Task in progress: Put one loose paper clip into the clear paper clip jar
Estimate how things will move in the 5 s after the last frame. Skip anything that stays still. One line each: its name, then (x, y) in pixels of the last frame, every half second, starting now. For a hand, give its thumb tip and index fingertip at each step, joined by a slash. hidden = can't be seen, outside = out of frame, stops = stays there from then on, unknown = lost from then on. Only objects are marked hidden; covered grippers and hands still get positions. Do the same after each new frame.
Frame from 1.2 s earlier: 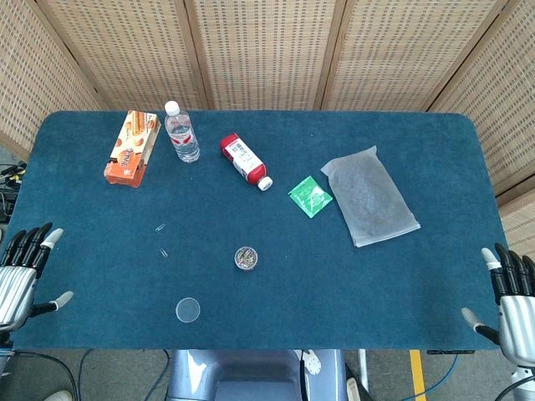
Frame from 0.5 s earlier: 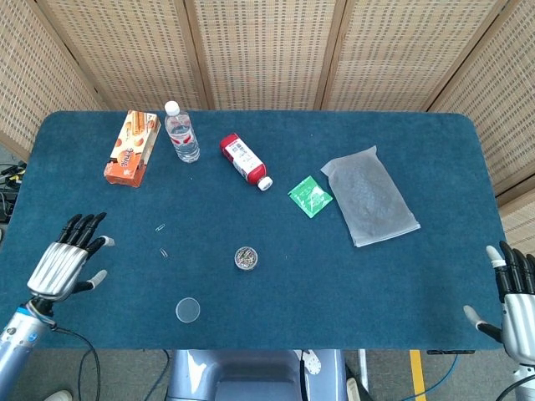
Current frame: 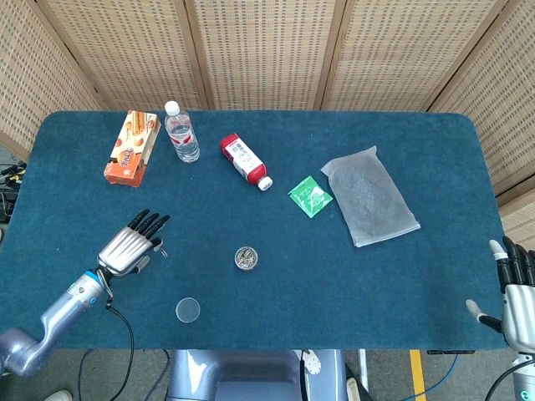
small metal paper clip: (164, 252) (164, 252) (164, 252) (164, 252) (164, 252) (163, 254) (164, 252) (197, 247) (232, 251) (242, 254) hidden
left robot hand: (149, 258)/(155, 249) (155, 256)/(162, 249) (159, 257)/(165, 248) (160, 257)/(166, 249) (161, 256)/(165, 250) (160, 256)/(162, 252) (162, 252)/(162, 249) (195, 247)/(195, 245) (230, 251)/(230, 248) (240, 254)/(241, 251) (240, 258)/(252, 238)

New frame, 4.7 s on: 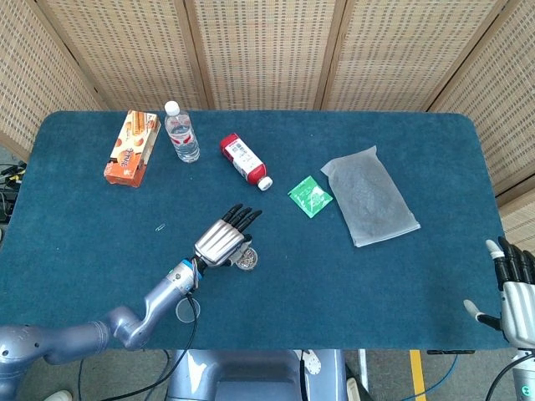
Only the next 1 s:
left robot hand: (241, 254)/(242, 251) (240, 261)/(259, 229) (205, 252)/(226, 203)

